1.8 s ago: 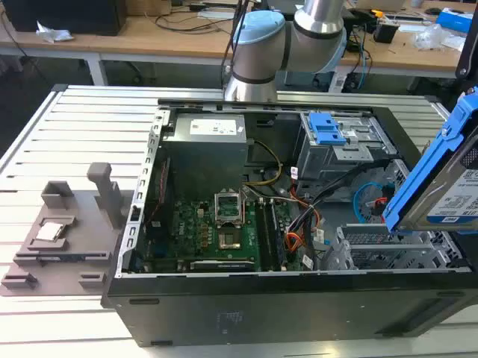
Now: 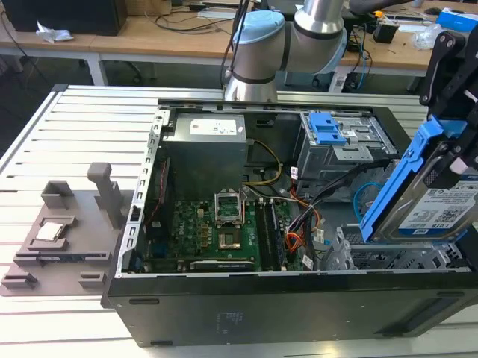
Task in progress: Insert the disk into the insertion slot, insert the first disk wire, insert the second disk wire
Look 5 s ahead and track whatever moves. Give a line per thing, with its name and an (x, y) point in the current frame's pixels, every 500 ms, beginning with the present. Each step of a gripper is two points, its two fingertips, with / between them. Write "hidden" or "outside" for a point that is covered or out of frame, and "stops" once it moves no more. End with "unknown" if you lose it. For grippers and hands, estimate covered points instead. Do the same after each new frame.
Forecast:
hard disk in blue caddy: (444, 183) (440, 180) (437, 178) (435, 179) (432, 182) (431, 184) (428, 187) (425, 190) (421, 190) (418, 191) (415, 196)
gripper: (421, 161)/(435, 182) (417, 158)/(430, 179) (413, 157)/(426, 177) (412, 158)/(425, 178) (410, 161)/(423, 180) (408, 164)/(421, 183) (406, 166)/(418, 186) (403, 170)/(414, 190) (399, 168)/(410, 187) (396, 171)/(407, 190) (393, 176)/(403, 194)

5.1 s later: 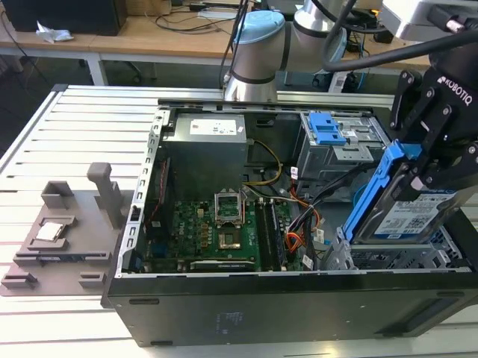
hard disk in blue caddy: (415, 198) (412, 201) (410, 203) (409, 205) (405, 211) (403, 216) (400, 220) (398, 223) (385, 238) (374, 253) (372, 257)
gripper: (392, 176)/(403, 195) (390, 180)/(400, 199) (388, 183)/(398, 201) (386, 186)/(396, 204) (382, 192)/(392, 211) (379, 197)/(388, 215) (376, 201)/(385, 219) (375, 204)/(383, 222) (374, 204)/(383, 223) (373, 202)/(385, 225) (377, 210)/(380, 218)

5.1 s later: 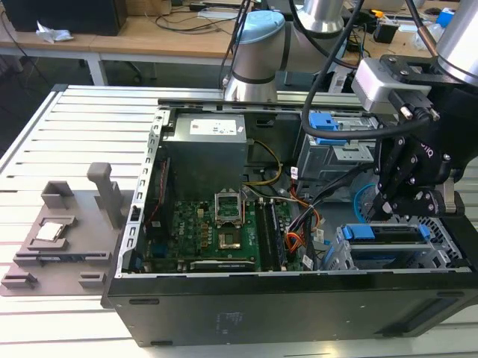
gripper: (378, 212)/(379, 216) (378, 213)/(379, 214) (378, 213)/(379, 214) (381, 213)/(382, 214) (387, 213)/(387, 213) (389, 215)/(389, 216) (387, 220)/(387, 220) (387, 221)/(387, 221) (387, 221)/(387, 221) (386, 220)/(388, 223) (384, 209)/(391, 222)

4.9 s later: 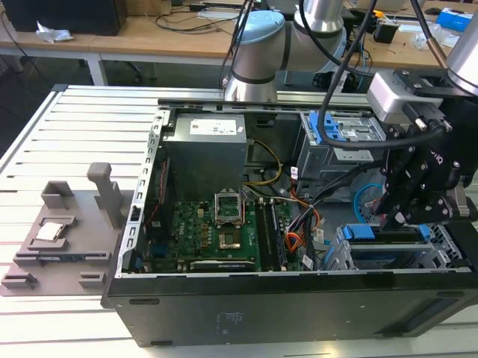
red and orange disk power wire: (379, 210) (376, 207) (377, 206) (379, 207) (380, 207) (380, 208) (380, 209) (382, 212) (384, 217) (387, 222) (388, 226)
gripper: (384, 210)/(391, 223) (381, 203)/(387, 216) (381, 192)/(387, 204) (389, 193)/(396, 205) (389, 194)/(395, 206) (391, 198)/(393, 202) (392, 199)/(394, 203) (399, 212)/(401, 216) (405, 223)/(407, 227) (408, 229)/(410, 234) (407, 233)/(409, 238)

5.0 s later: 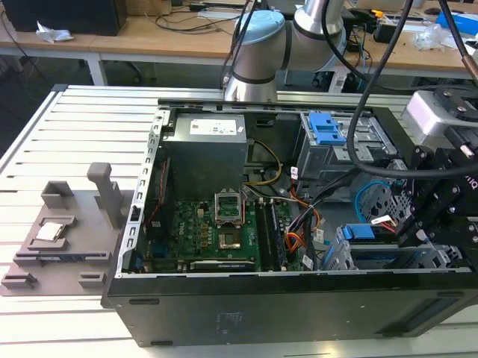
red and orange disk power wire: (388, 226) (387, 227) (386, 227) (386, 227) (386, 225) (386, 223) (385, 220) (384, 217) stops
gripper: (407, 233)/(409, 238) (406, 235)/(409, 240) (406, 237)/(408, 241) (404, 238)/(406, 243) (403, 236)/(405, 240) (404, 227)/(406, 231) (401, 219)/(403, 223) stops

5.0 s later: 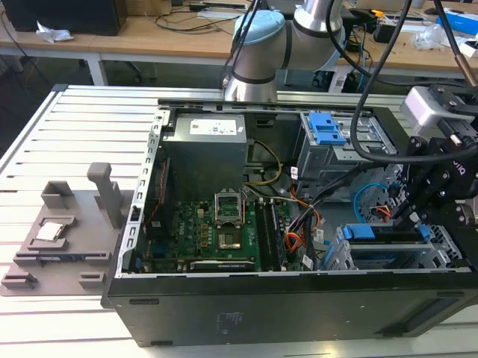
gripper: (401, 216)/(403, 220) (401, 219)/(402, 222) (402, 219)/(404, 223) (402, 218)/(405, 224) (404, 213)/(408, 222) (409, 206)/(414, 215) (410, 204)/(415, 212) (413, 206)/(413, 206) stops

